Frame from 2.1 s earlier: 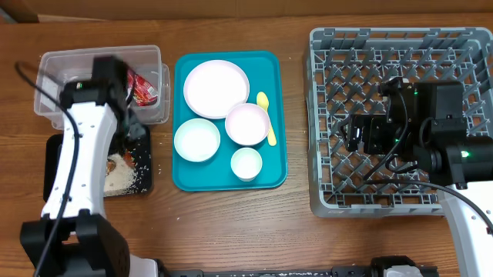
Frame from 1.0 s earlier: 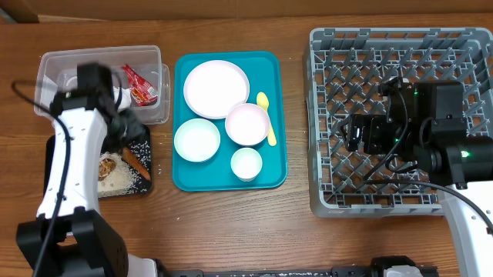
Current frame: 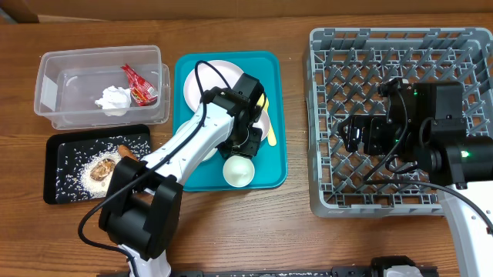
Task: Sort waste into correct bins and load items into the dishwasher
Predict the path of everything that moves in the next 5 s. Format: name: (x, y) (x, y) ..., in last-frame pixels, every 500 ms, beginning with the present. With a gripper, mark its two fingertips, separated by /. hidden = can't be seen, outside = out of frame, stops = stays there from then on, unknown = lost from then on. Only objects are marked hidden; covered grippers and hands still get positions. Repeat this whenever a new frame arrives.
white cup: (239, 171) (239, 169) (240, 168) (247, 157) (265, 132) (286, 102) (302, 85) (305, 81) (326, 85) (368, 114) (387, 149)
robot's left gripper: (240, 152)/(250, 154) (234, 133)/(246, 134) (225, 151)/(236, 153) (231, 160)/(231, 160) (252, 86)/(253, 86) (265, 74)/(265, 74) (292, 87)/(292, 87) (292, 84)/(293, 84) (287, 80)/(289, 80) (264, 78)/(269, 78) (249, 79)/(255, 80)
robot's right gripper: (340, 134)/(380, 130) (340, 136)/(380, 132) (340, 136)/(380, 132) (340, 135)/(379, 131) (318, 117)/(348, 107) (295, 101)/(306, 79) (290, 102)/(292, 79) (292, 99)/(294, 79) (324, 85)/(329, 76) (363, 114)/(386, 122) (376, 158)/(404, 170)

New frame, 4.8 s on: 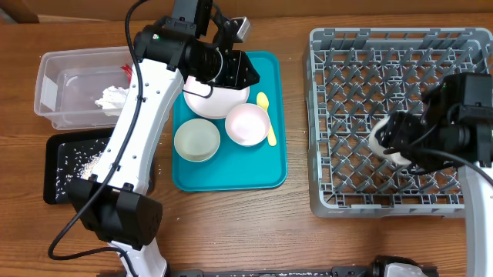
white cup: (391, 141) (380, 162) (372, 181) (364, 183) (359, 186) stops
pink bowl: (247, 125) (247, 125) (247, 125) (247, 125) (247, 125) (247, 125) (247, 125) (249, 123) (275, 101) (336, 53) (388, 19)
robot's left gripper: (251, 79)/(257, 79) (247, 80)/(253, 80) (244, 84)/(250, 84) (242, 85)/(248, 85) (241, 85)/(248, 85) (198, 71)/(206, 69) (131, 75)/(149, 65) (120, 80)/(154, 64) stops
robot's right gripper: (378, 144)/(405, 156) (372, 164)/(400, 176) (360, 180)/(389, 189) (355, 176)/(394, 188) (358, 149)/(399, 162) (306, 104)/(342, 108) (266, 120)/(283, 121) (270, 125)/(275, 125) (276, 124)/(276, 124) (357, 49)/(357, 49) (411, 28)/(411, 28)

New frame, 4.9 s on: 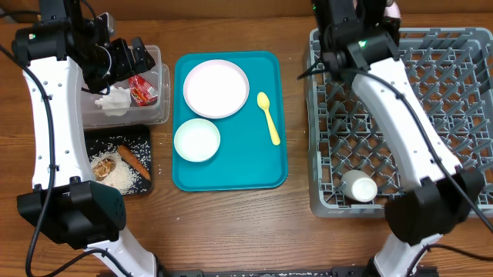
white cup: (358, 186) (358, 186) (358, 186) (359, 187) (363, 190) (372, 194) (372, 194) hidden hidden hidden hidden
pink bowl: (384, 14) (398, 35) (387, 42) (380, 47) (364, 57) (350, 78) hidden (341, 81) (341, 81) (341, 81) hidden
white bowl: (197, 140) (197, 140) (197, 140) (197, 140) (197, 140) (197, 140) (197, 140) (197, 140) (197, 140) (207, 139) hidden
robot's right gripper: (401, 29)/(401, 29) (406, 38)/(406, 38) (398, 43)/(398, 43) (396, 51)/(396, 51) (368, 58)/(372, 56) (348, 71)/(375, 58) (288, 71)/(326, 60) (228, 114)/(249, 111) (219, 138)/(233, 137) (230, 141)/(231, 141) (280, 132)/(280, 132)

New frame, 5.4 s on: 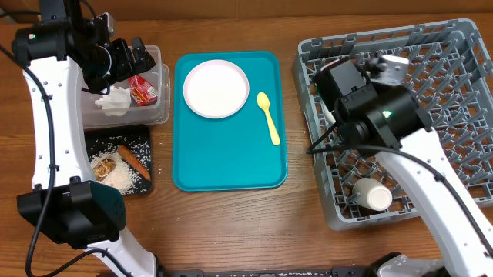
white bowl: hidden (413, 98) (401, 112) (394, 114) (379, 119) (360, 133) hidden (356, 137) hidden (356, 137) (356, 137)
robot's right gripper: (389, 111)/(389, 111) (429, 105)/(429, 105) (413, 113)/(413, 113) (403, 112)/(403, 112) (395, 114)/(397, 113) (365, 139)/(399, 126) (328, 103)/(369, 100) (254, 74)/(285, 76) (242, 101)/(260, 105) (241, 109)/(251, 112) (248, 116)/(248, 116)

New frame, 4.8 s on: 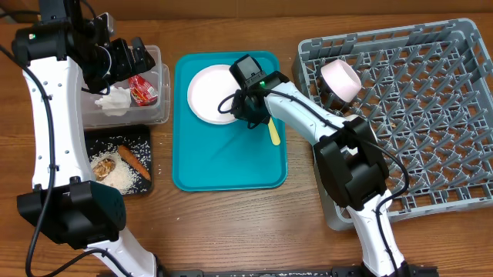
pink plate: (220, 95) (225, 98) (263, 70) (351, 34) (405, 70) (404, 84) stops
robot's right gripper: (244, 115)/(249, 116) (259, 108)/(259, 108) (297, 64)/(297, 64) (421, 31)/(421, 31) (443, 64)/(444, 64) (442, 80)/(456, 78) (414, 74)/(436, 71) (340, 62)/(374, 60) (267, 98)/(293, 91) (262, 116)/(277, 111) (265, 118)/(275, 113)

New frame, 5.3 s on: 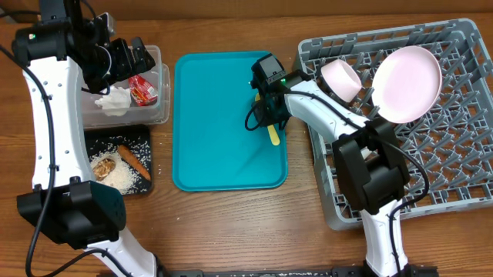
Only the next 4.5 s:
yellow spoon: (267, 119) (270, 118) (312, 103) (334, 107) (321, 127) (294, 138) stops
robot's right gripper: (267, 119)/(272, 117) (271, 123)/(273, 122) (305, 92)/(306, 92) (345, 96)/(346, 96) (336, 99)/(358, 98) (339, 89)/(379, 87) (299, 95)/(329, 91) (285, 118)/(304, 116) (293, 127)/(306, 125) (293, 133)/(305, 131)

